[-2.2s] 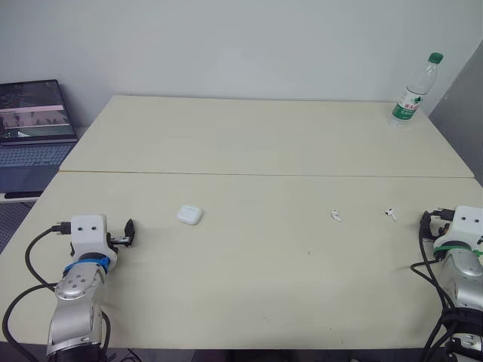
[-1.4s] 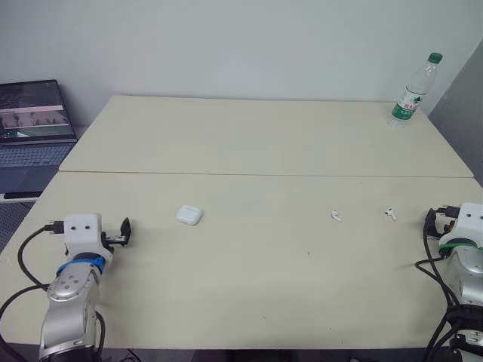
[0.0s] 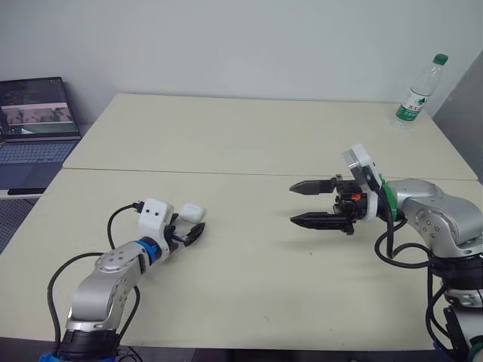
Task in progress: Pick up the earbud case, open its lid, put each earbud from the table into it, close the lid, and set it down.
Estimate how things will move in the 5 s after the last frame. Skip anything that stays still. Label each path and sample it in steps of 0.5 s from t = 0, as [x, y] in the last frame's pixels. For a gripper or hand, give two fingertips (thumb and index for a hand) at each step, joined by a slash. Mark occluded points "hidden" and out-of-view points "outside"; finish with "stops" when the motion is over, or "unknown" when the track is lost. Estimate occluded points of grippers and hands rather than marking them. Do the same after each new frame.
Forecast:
white earbud case: [190, 214] [194, 197] [195, 191] [195, 191] [198, 192] [210, 198] [215, 209] [209, 228] stops
left gripper: [179, 213]/[205, 222] [187, 211]/[196, 214] [172, 206]/[181, 210] [174, 196]/[191, 204] [184, 189]/[207, 200] [203, 192]/[218, 207] [212, 199]/[221, 219] [209, 210]/[212, 239] [191, 214]/[199, 237] [170, 217]/[185, 229] [188, 225]/[195, 228]
right gripper: [290, 219]/[289, 189] [289, 216]/[290, 185] [288, 214]/[290, 184] [287, 213]/[289, 183] [287, 212]/[288, 182] [291, 212]/[292, 182] [295, 216]/[296, 186] [300, 223]/[301, 193] [296, 224]/[297, 194] [290, 222]/[290, 193] [287, 220]/[288, 191]

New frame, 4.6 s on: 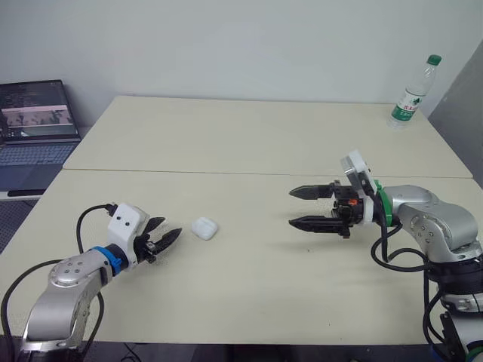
white earbud case: [205, 228] [208, 226] [211, 225] [212, 225] [212, 225] [213, 219] [216, 204] [219, 189] [229, 181] [240, 175] [251, 168]
left gripper: [165, 218]/[182, 228] [193, 227]/[198, 228] [185, 214]/[196, 224] [189, 205]/[200, 225] [206, 207]/[210, 234] [212, 206]/[214, 233] [216, 192]/[220, 217] [221, 178]/[227, 201] [231, 169]/[237, 194] [243, 162]/[247, 189] [255, 155]/[258, 185]
right gripper: [288, 222]/[289, 193] [287, 219]/[288, 191] [289, 217]/[291, 188] [291, 217]/[293, 188] [293, 218]/[295, 189] [295, 217]/[298, 188] [294, 216]/[297, 188] [292, 214]/[295, 188] [276, 204]/[280, 182] [255, 191]/[261, 176] [235, 178]/[242, 169]
human hand: outside outside outside outside [37, 158]/[46, 146] [67, 157]/[76, 145] [66, 158]/[74, 147] [65, 159]/[73, 149] stops

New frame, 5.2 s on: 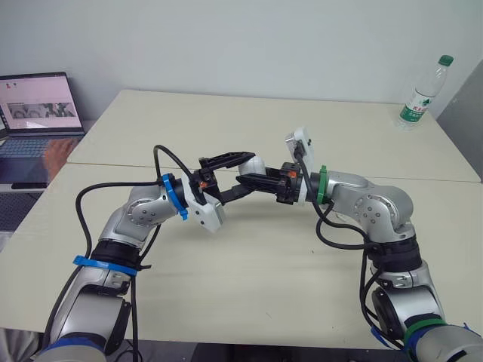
white earbud case: [252, 168] [252, 167] [251, 165] [251, 166] [250, 172] [248, 183] [246, 194] [244, 197] [244, 196] [245, 176] [247, 157]
left gripper: [256, 155]/[259, 185] [256, 152]/[257, 184] [255, 150]/[255, 183] [252, 144]/[256, 183] [249, 151]/[253, 188] [245, 166]/[248, 197] [242, 182]/[243, 205] [243, 188]/[243, 206] [241, 188]/[244, 203] [240, 171]/[249, 182] [240, 156]/[255, 162]
right gripper: [235, 178]/[243, 169] [235, 180]/[242, 171] [236, 179]/[244, 171] [236, 180]/[244, 172] [237, 186]/[245, 176] [239, 195]/[246, 183] [240, 204]/[247, 190] [239, 208]/[246, 192] [239, 207]/[246, 192] [251, 187]/[262, 161] [262, 167]/[275, 130]
human hand: [43, 156]/[52, 141] [35, 152]/[45, 135] [5, 159]/[14, 144] outside outside outside outside outside outside outside outside

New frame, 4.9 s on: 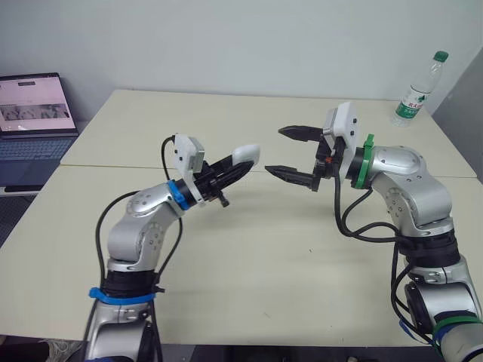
white earbud case: [246, 156] [251, 159] [254, 161] [256, 163] [259, 165] [260, 167] [250, 167] [224, 164] [208, 163] stops
left gripper: [239, 155]/[254, 161] [245, 159]/[260, 167] [248, 161]/[262, 168] [250, 163]/[265, 170] [253, 165]/[267, 172] [254, 168]/[268, 175] [244, 169]/[259, 176] [219, 169]/[234, 171] [205, 168]/[220, 169] stops
right gripper: [264, 167]/[278, 131] [254, 163]/[266, 124] [255, 163]/[268, 126] [261, 167]/[273, 131] [264, 166]/[276, 132] [263, 160]/[276, 127] [275, 165]/[290, 135] [308, 186]/[326, 164] [328, 203]/[347, 187] [328, 215]/[345, 199] [327, 217]/[339, 206]

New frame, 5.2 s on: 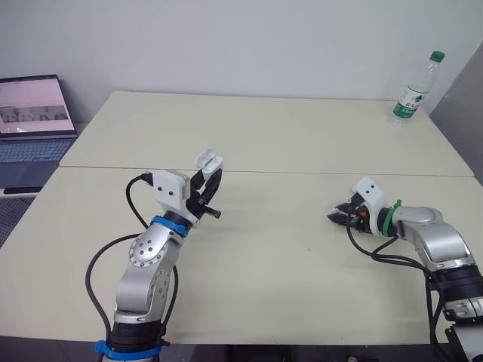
white earbud case: [210, 162] [212, 168] [215, 179] [217, 180] [220, 179] stops
white earbud: [337, 213] [369, 224] [426, 244] [438, 250] [435, 251] hidden hidden [442, 250] stops
left gripper: [207, 167]/[222, 168] [209, 173]/[223, 174] [212, 183]/[226, 183] [214, 185]/[228, 185] [216, 183]/[231, 183] stops
right gripper: [327, 216]/[335, 207] [363, 227]/[364, 221] [422, 249]/[419, 241] [434, 255]/[429, 245] [429, 256]/[425, 244] [430, 253]/[430, 239] [439, 255]/[435, 233] [450, 258]/[441, 225] [449, 259]/[439, 229] [445, 259]/[436, 236] [441, 259]/[432, 243]

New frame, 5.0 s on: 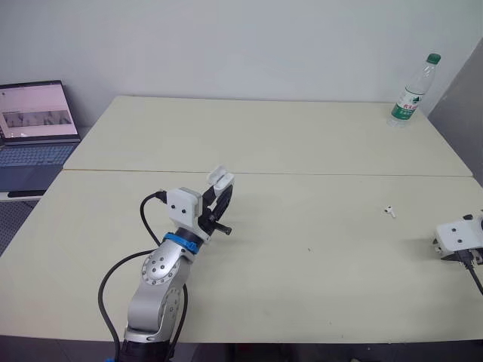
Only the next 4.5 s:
white earbud case: [221, 180] [220, 180] [220, 181] [220, 181] [222, 176] [229, 163] [235, 149] [242, 140] [247, 142] [251, 144]
white earbud: [442, 250] [442, 250] [442, 250] [442, 251] [416, 237] [353, 201] [290, 165] [257, 145] [246, 134] [248, 136]
left gripper: [217, 185]/[232, 185] [217, 185]/[232, 185] [216, 186]/[231, 186] [216, 186]/[231, 186] [218, 180]/[233, 180] [225, 167]/[240, 167] [231, 154]/[246, 154] [238, 145]/[253, 146] [244, 146]/[259, 149] [249, 147]/[263, 152]
right gripper: [441, 259]/[432, 243] [441, 259]/[432, 243] [442, 258]/[433, 243] [441, 258]/[434, 245] [414, 242]/[411, 232] [349, 203]/[351, 195] [285, 165]/[290, 157] [251, 143]/[258, 137] [239, 132]/[247, 126] [241, 134]/[250, 127]

